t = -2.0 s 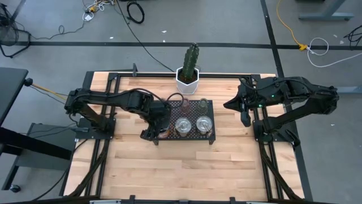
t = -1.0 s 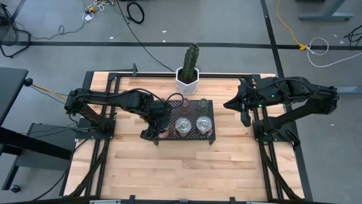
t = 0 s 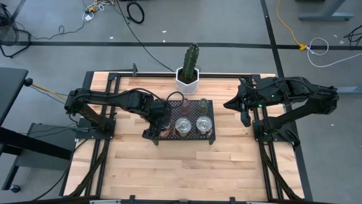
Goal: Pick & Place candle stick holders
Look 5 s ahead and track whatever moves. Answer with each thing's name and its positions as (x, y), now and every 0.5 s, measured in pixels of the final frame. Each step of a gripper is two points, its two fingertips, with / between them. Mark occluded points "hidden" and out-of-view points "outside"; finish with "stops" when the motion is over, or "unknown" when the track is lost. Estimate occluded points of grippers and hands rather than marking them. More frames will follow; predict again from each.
robot's left gripper: (165, 117)/(160, 133) (165, 117)/(160, 133) (163, 119)/(157, 134) (165, 115)/(161, 131) (167, 110)/(164, 125) (168, 104)/(167, 114) (168, 106)/(168, 109) (168, 108)/(168, 108) (167, 109)/(167, 109) (165, 116)/(165, 116) (157, 118)/(157, 118)
robot's right gripper: (223, 106)/(223, 106) (223, 106)/(223, 106) (223, 106)/(223, 106) (223, 106)/(223, 106) (223, 106)/(223, 105) (224, 109)/(224, 108) (225, 117)/(225, 116) stops

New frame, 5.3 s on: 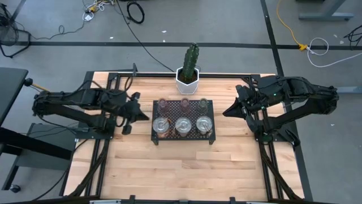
robot's left gripper: (150, 119)/(150, 119) (145, 122)/(145, 122) (145, 124)/(145, 124) (142, 126)/(142, 126) (142, 125)/(142, 125) (141, 123)/(141, 123) stops

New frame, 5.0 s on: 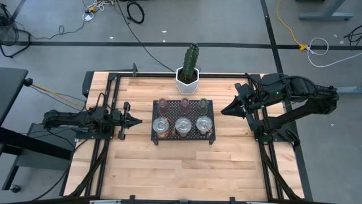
robot's right gripper: (221, 113)/(221, 113) (221, 113)/(221, 113) (216, 101)/(215, 100) (218, 93)/(218, 92) (223, 85)/(223, 83) (238, 81)/(238, 80) (252, 88)/(252, 87) (250, 103)/(250, 102) (252, 104)/(253, 103) (236, 105)/(236, 104) (229, 112)/(229, 111)

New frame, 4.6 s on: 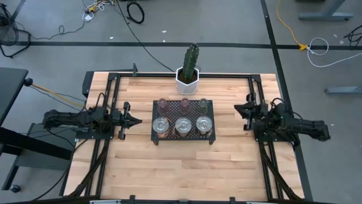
robot's right gripper: (234, 106)/(234, 105) (229, 113)/(229, 112) (227, 120)/(227, 119) stops

